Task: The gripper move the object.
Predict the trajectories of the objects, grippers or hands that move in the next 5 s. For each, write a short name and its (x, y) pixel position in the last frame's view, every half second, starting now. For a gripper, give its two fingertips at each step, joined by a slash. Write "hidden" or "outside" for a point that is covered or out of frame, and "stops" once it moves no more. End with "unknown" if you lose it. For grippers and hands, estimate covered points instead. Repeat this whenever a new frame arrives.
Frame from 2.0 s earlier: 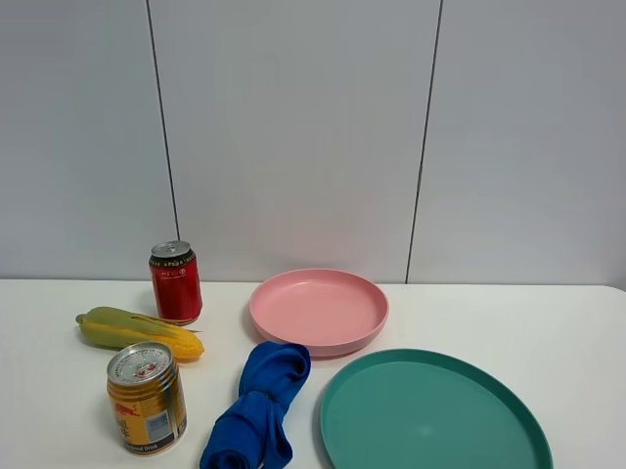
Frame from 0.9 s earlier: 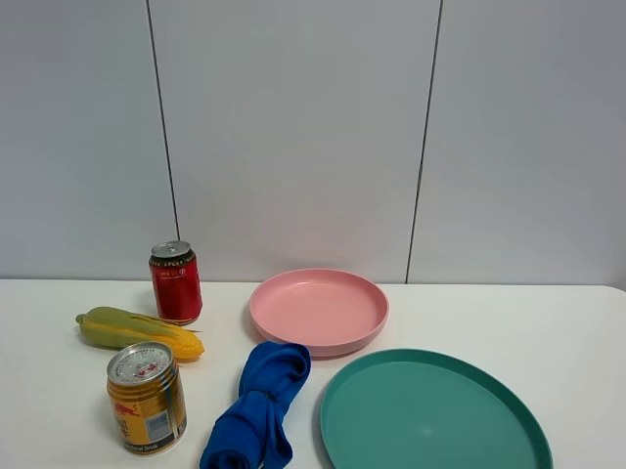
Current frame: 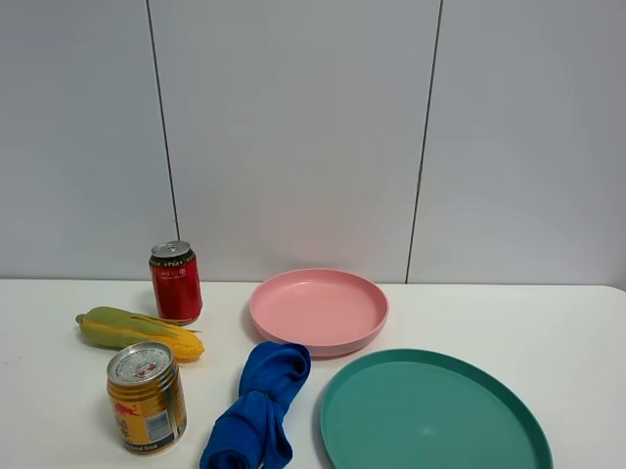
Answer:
black robot gripper: outside outside outside outside (169, 121)/(110, 110) (188, 203)/(140, 184) (195, 253)/(151, 227) (193, 266)/(151, 238) (197, 291)/(156, 264) (198, 292)/(159, 266) (194, 293)/(166, 273)

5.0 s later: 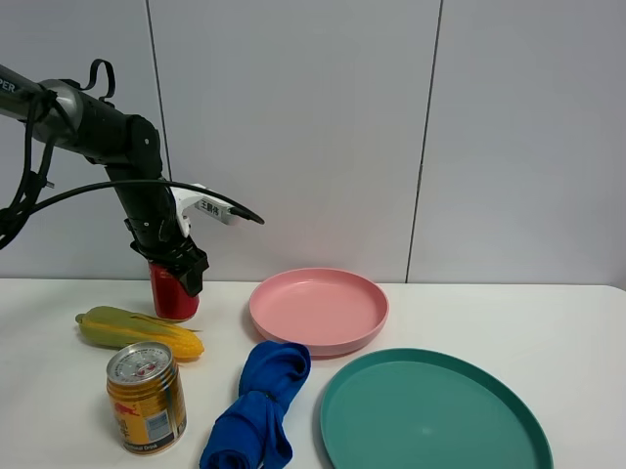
red soda can: (173, 280) (186, 230) (257, 156) (363, 176) (431, 281) (431, 330) (430, 379) (433, 392) (450, 402) (461, 395) (459, 392)
black robot gripper: (194, 293)/(166, 274) (208, 241)/(177, 224) (282, 164)/(244, 148) (390, 188)/(348, 168) (460, 303)/(419, 270) (459, 356)/(420, 318) (458, 409)/(420, 367) (461, 423)/(423, 380) (478, 433)/(438, 387) (490, 427)/(450, 381) (487, 424)/(448, 378)

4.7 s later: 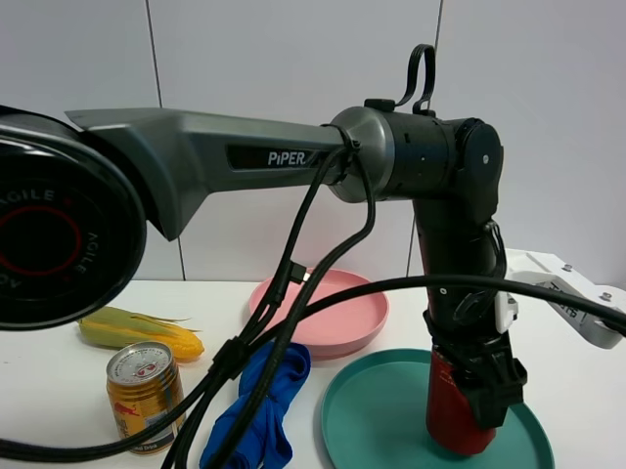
red soda can: (464, 391) (456, 392) (449, 393) (446, 394) (442, 393) stops
black robot gripper: (492, 423)/(452, 377) (483, 425)/(446, 378) (475, 427)/(440, 380) (472, 427)/(438, 380) (467, 426)/(434, 379) (466, 426)/(432, 379) (470, 428)/(429, 367) (483, 346)/(442, 288) outside outside outside

